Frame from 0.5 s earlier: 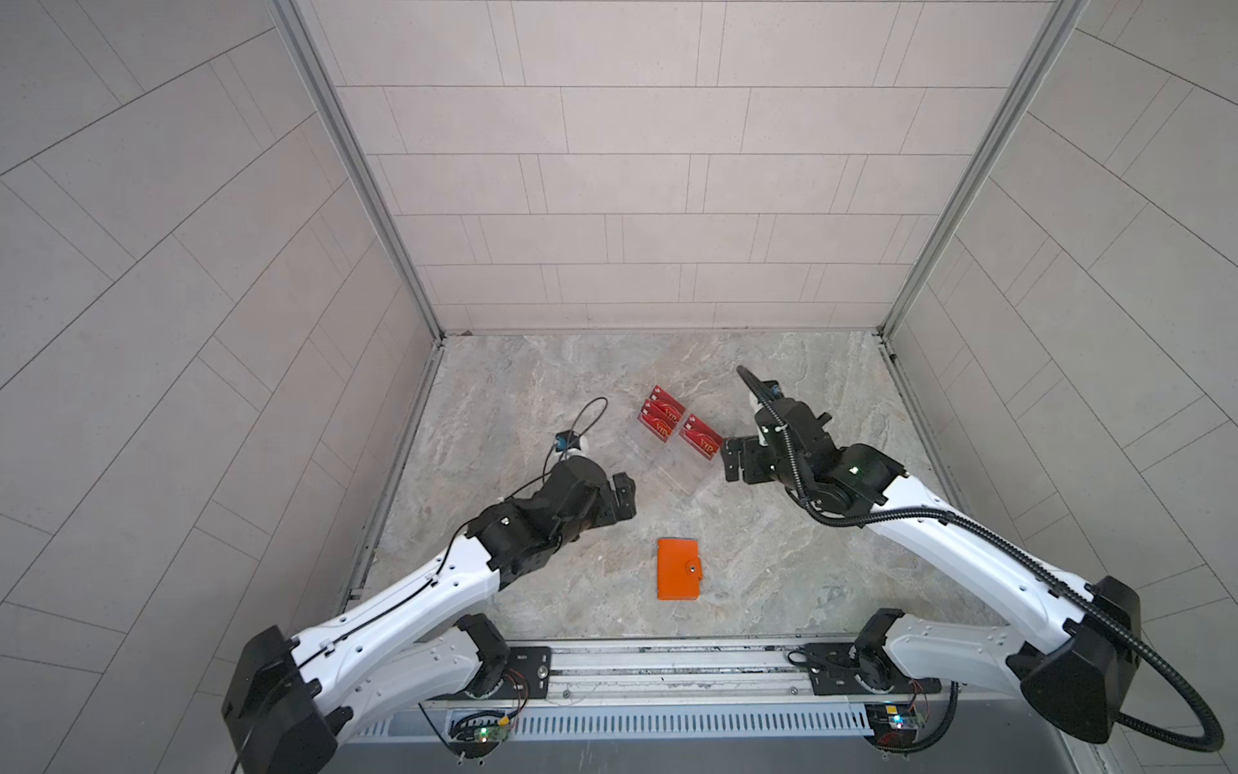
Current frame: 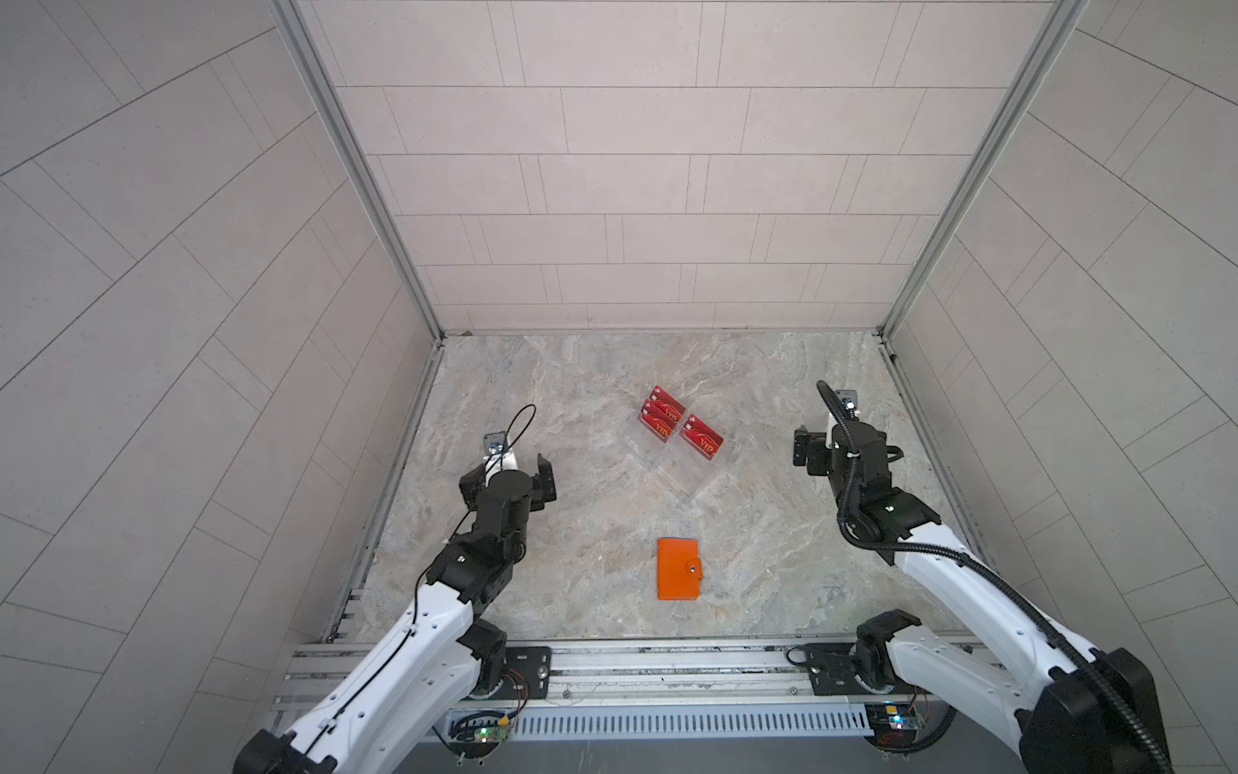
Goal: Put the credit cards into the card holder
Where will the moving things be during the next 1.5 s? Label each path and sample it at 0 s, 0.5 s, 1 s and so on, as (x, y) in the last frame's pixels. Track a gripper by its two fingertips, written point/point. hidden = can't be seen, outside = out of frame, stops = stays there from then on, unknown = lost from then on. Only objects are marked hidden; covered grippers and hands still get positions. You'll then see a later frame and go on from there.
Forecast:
left gripper: (484, 464)/(540, 455) (460, 472)/(516, 459) (472, 437)/(524, 427) (478, 433)/(532, 426)

